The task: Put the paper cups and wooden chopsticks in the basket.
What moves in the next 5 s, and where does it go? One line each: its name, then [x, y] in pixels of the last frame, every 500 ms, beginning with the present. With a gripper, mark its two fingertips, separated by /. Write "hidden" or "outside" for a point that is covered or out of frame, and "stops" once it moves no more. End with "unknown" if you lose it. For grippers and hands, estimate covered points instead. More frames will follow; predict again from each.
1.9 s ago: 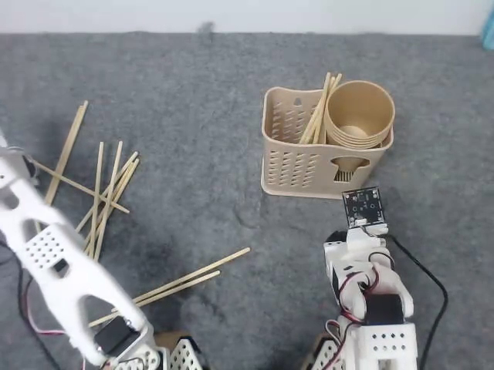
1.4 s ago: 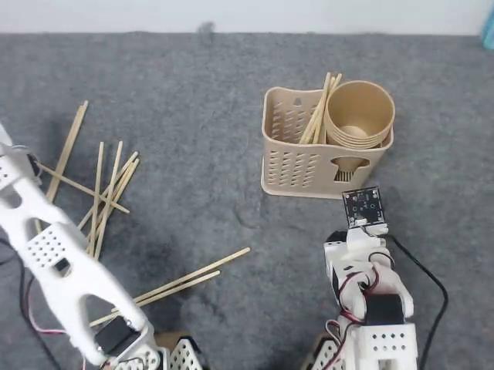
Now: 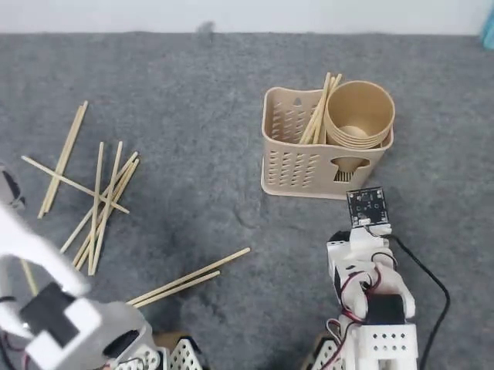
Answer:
wooden chopstick: [12, 230] [32, 230] [48, 227] hidden [74, 106] [130, 81] [210, 32] [269, 58] [276, 97] [293, 113] [303, 123]
left gripper: outside [9, 166]/[16, 165] [19, 160]/[25, 158] [25, 102]/[32, 99] [50, 48]/[60, 45] [104, 44]/[118, 42] [154, 0]/[171, 0] [240, 5]/[252, 5] [260, 49]/[273, 50] [201, 43]/[221, 40] [109, 49]/[132, 39]

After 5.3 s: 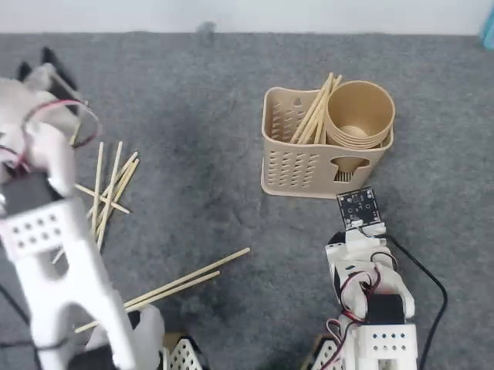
wooden chopstick: [75, 184] [75, 184] [75, 184] [75, 184] [75, 184] [75, 184] [74, 190] [60, 196] [30, 201] [8, 210] hidden
wooden chopstick: [96, 208] [96, 208] [96, 208] [96, 208] [96, 208] [96, 208] [95, 210] [76, 212] [32, 232] [15, 259] [15, 264]
wooden chopstick: [107, 207] [107, 207] [107, 207] [107, 207] [107, 207] [107, 207] [106, 205] [100, 206] [118, 222] [144, 232] [144, 232]
left gripper: [25, 62]/[46, 48] outside outside outside [12, 167]/[28, 149] [22, 170]/[36, 154] [26, 172]/[35, 161] [16, 174]/[20, 168] outside outside outside

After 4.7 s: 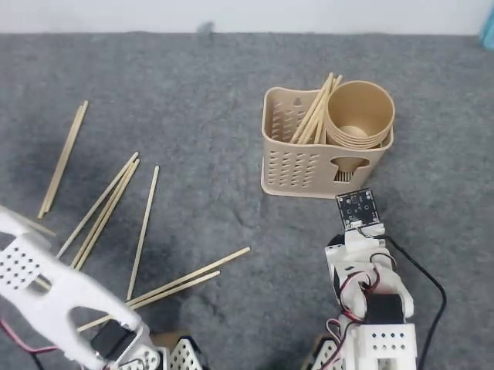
wooden chopstick: [3, 209] hidden hidden [40, 166] [116, 120] [193, 74] [251, 65] [289, 88] [298, 126] [303, 126] [303, 126]
left gripper: outside outside outside outside outside [182, 0]/[199, 0] [221, 6]/[236, 6] [277, 28]/[289, 27] [292, 85]/[306, 83] [287, 78]/[313, 84] outside

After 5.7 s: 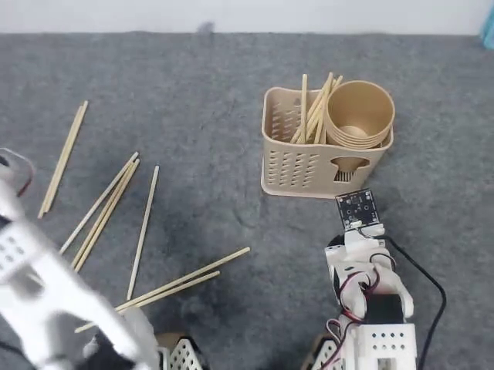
wooden chopstick: [15, 264] hidden hidden hidden [17, 254] [5, 254] [9, 245] [15, 234] [59, 220] [124, 199] [180, 132]
wooden chopstick: [98, 223] [98, 223] [98, 223] [105, 210] [120, 186] stops
left gripper: outside outside outside outside outside outside outside outside [23, 166]/[29, 160] [77, 141]/[84, 135] [136, 62]/[145, 59]

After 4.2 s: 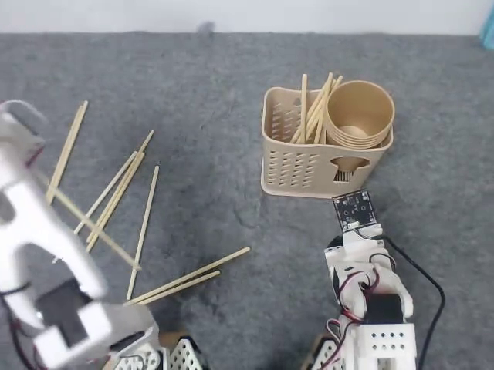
wooden chopstick: [81, 216] [153, 187] [198, 95] [243, 36] [283, 42] [277, 100] [285, 118] stops
left gripper: [23, 166]/[29, 160] [113, 123]/[120, 119] [151, 21]/[161, 18] [168, 0]/[188, 0] [251, 0]/[265, 0] [265, 43]/[276, 44] [252, 49]/[302, 59] [117, 47]/[144, 42] [63, 87]/[87, 76] [37, 137]/[66, 123] [45, 143]/[72, 133]

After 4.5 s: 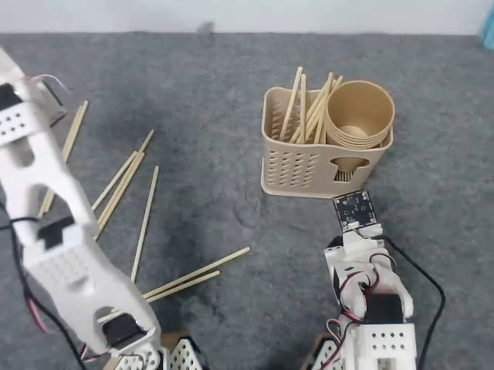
wooden chopstick: [95, 207] [95, 207] [95, 207] [95, 207] [95, 207] [107, 210] [113, 211] [113, 211] hidden hidden hidden
wooden chopstick: [110, 211] [110, 211] [110, 211] [110, 211] [110, 211] [118, 213] [121, 214] [121, 214] hidden hidden hidden
wooden chopstick: [66, 156] [68, 157] [69, 157] [71, 157] [79, 159] hidden hidden [94, 184] hidden hidden hidden
wooden chopstick: [60, 162] [62, 162] [63, 163] [65, 163] [72, 165] hidden hidden [88, 170] [113, 131] [153, 99] [227, 72]
left gripper: [37, 137]/[66, 123] [45, 143]/[72, 133] [52, 149]/[78, 142] [60, 155]/[85, 152] [69, 162]/[85, 160] [76, 172]/[86, 170] [79, 177]/[88, 175] [85, 171]/[94, 169] [112, 140]/[121, 137] [151, 106]/[162, 102] [223, 72]/[235, 70]

